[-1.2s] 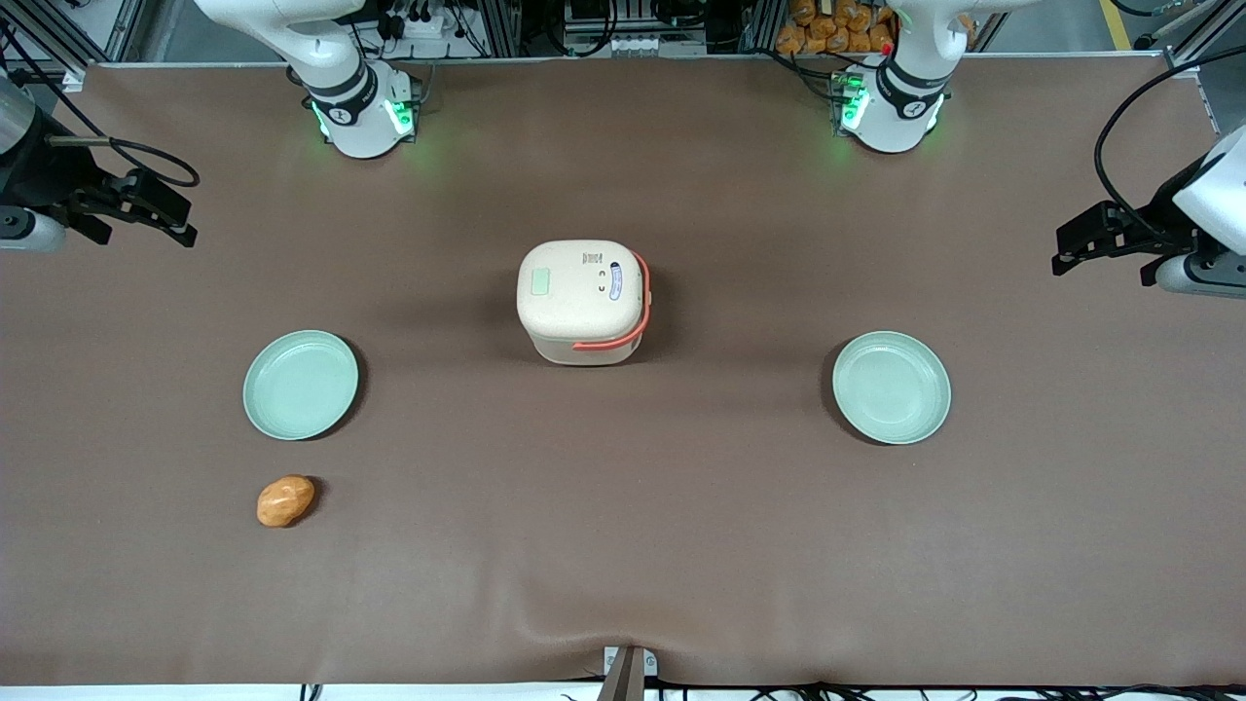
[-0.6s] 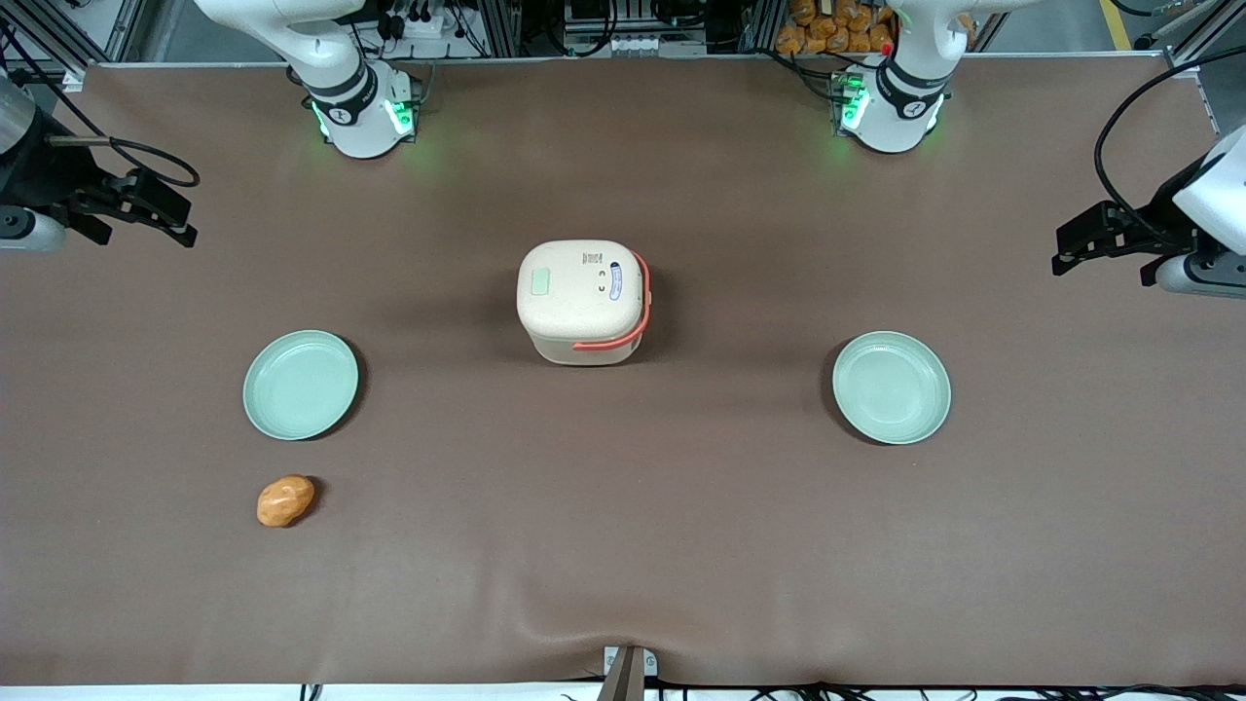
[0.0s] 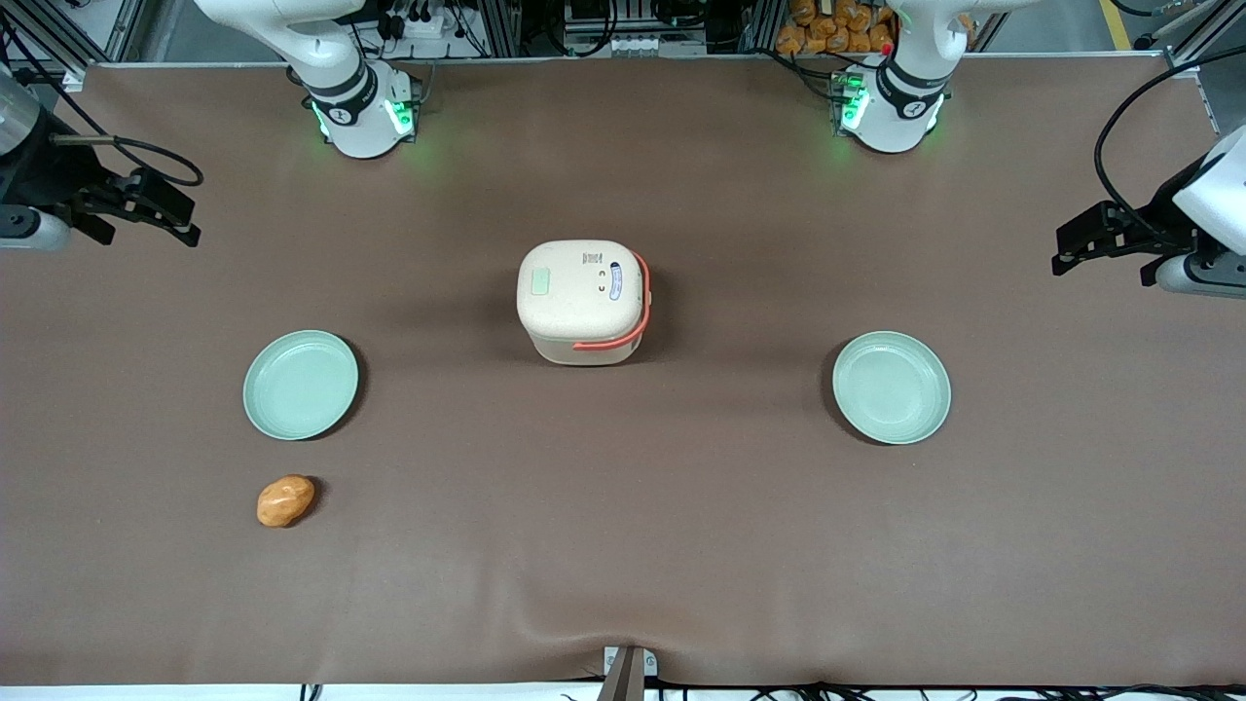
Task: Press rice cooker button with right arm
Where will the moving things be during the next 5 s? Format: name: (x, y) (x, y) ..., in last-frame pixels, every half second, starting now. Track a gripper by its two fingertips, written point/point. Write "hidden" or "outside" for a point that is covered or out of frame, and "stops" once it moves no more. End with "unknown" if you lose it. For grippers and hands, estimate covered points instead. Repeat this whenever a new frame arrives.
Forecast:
gripper: (116, 238)/(195, 240) (160, 237)/(240, 233) (251, 239)/(321, 235) (421, 258)/(460, 260) (494, 269)/(495, 269) (533, 260)/(534, 260) (531, 264)/(532, 264) (534, 273)/(534, 273) (534, 282)/(535, 282) stops

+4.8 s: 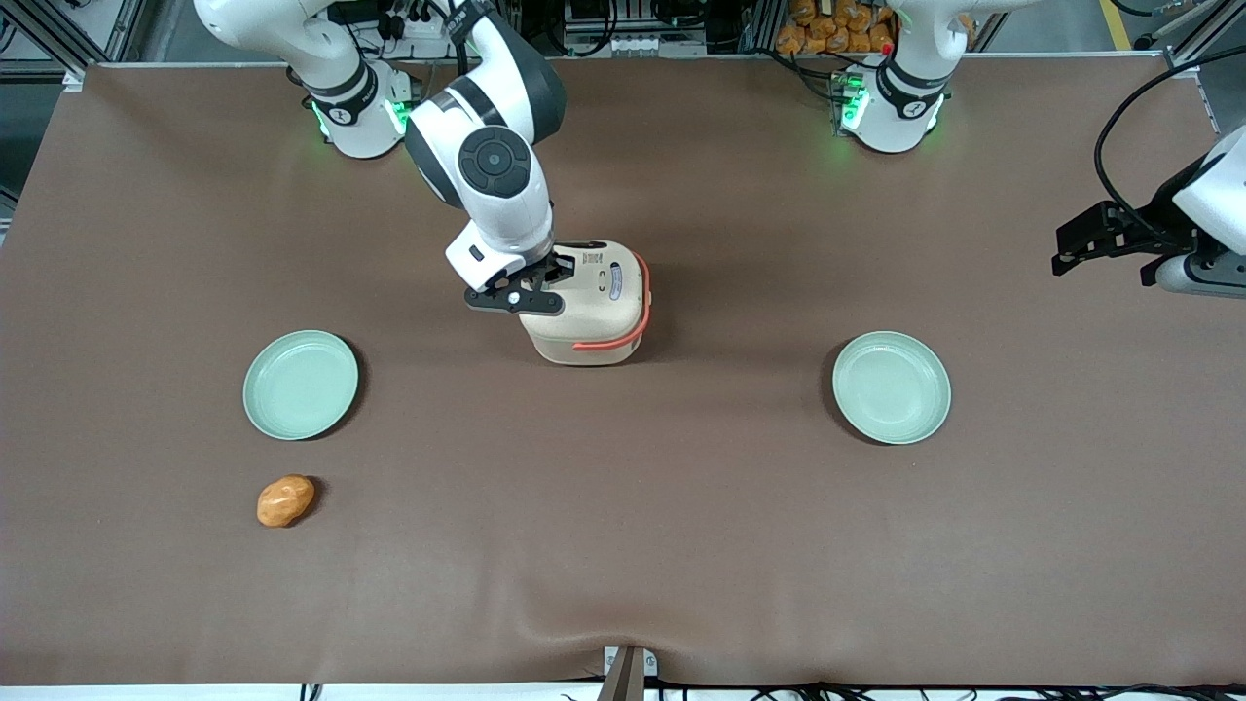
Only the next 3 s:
white rice cooker lid: (580, 288) (592, 277) (605, 265) (620, 259) stops
gripper: (536, 284)/(536, 284) (537, 285)/(538, 285) (496, 282)/(510, 284) (264, 264)/(334, 273) (59, 228)/(143, 234) stops

